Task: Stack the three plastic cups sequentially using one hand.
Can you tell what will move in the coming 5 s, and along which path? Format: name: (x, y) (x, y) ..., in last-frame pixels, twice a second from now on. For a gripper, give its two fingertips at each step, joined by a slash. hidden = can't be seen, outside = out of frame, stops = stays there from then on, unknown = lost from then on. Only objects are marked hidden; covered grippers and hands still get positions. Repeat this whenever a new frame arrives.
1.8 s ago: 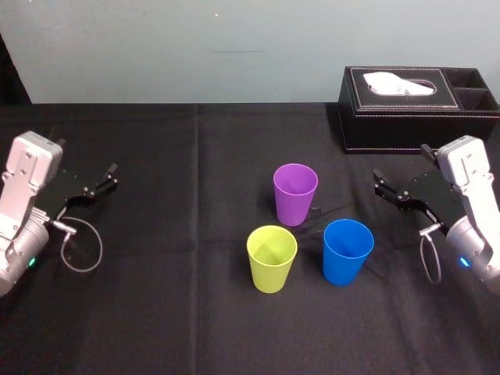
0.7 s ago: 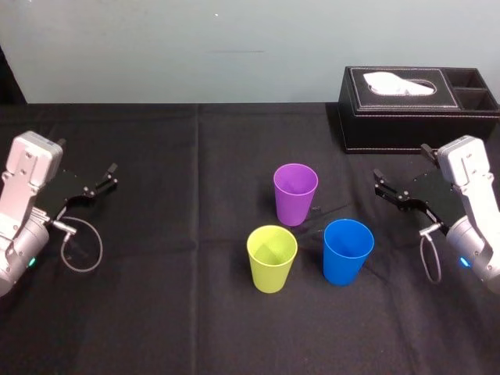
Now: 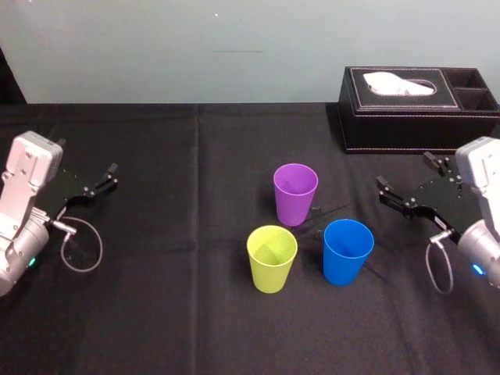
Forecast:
blue plastic cup: (346, 252) (346, 252) (346, 252) (346, 252) (346, 252) (345, 251) (344, 251) (343, 250) (343, 249) (343, 233) (342, 205)
robot's right gripper: (379, 179)/(422, 157) (392, 197)/(433, 173) (385, 238)/(419, 205) (371, 273)/(400, 236) (355, 281)/(383, 244) (343, 275)/(370, 239) (330, 266)/(358, 232) (326, 261)/(354, 227) (329, 256)/(350, 230) (330, 256)/(350, 231) (334, 238)/(357, 213)

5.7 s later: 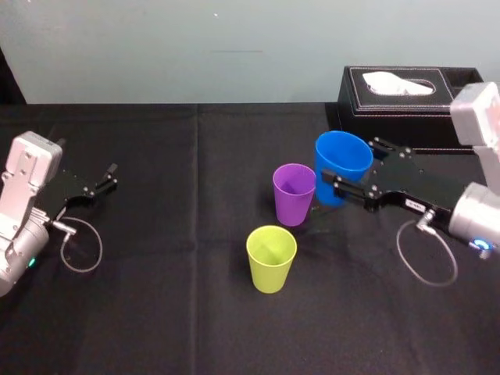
blue plastic cup: (341, 167) (324, 163) (306, 159) (298, 164) (297, 175) (296, 185) stops
robot's right gripper: (322, 172)/(346, 146) (294, 154)/(318, 130) (281, 161)/(304, 136) (282, 167)/(304, 143) (283, 168)/(305, 145) (279, 172)/(309, 141) (279, 173)/(310, 140) (291, 180)/(321, 146) (304, 229)/(331, 191) (299, 273)/(322, 233) (286, 280)/(308, 239)

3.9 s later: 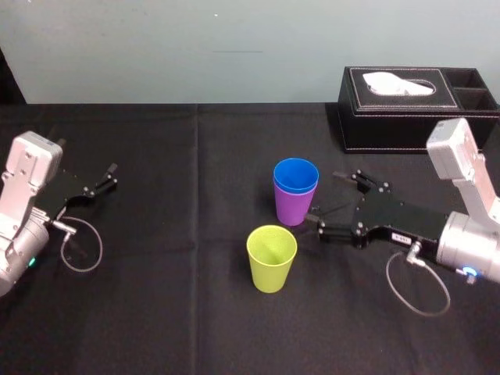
lime green plastic cup: (271, 258) (271, 258) (271, 258) (270, 257) (267, 256) (265, 256) (264, 256) (263, 256) (261, 255) (267, 245) (294, 195)
robot's right gripper: (303, 218)/(330, 180) (301, 268)/(325, 228) (289, 280)/(311, 240) (276, 277)/(298, 237) (260, 271)/(283, 232) (249, 272)/(272, 233) (248, 272)/(269, 234) (250, 267)/(267, 238) (250, 266)/(267, 238) (256, 255)/(273, 227) (281, 205)/(301, 177)

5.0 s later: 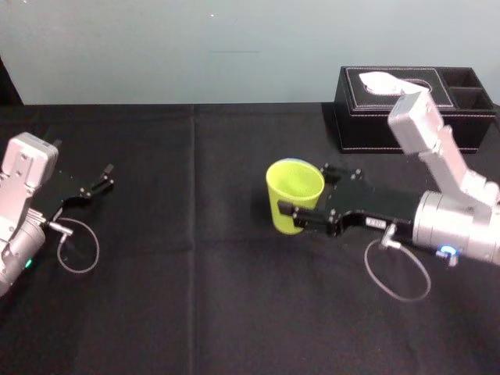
lime green plastic cup: (294, 195) (298, 177) (303, 158) (304, 150) (301, 156) (298, 163) (296, 182) stops
robot's right gripper: (281, 205)/(301, 177) (300, 160)/(322, 136) (295, 152)/(317, 131) (287, 154)/(309, 132) (283, 167)/(304, 146) (283, 170)/(304, 149) (281, 174)/(309, 144) (280, 174)/(309, 145) (313, 169)/(346, 141) (366, 172)/(403, 149) (380, 184)/(417, 164)

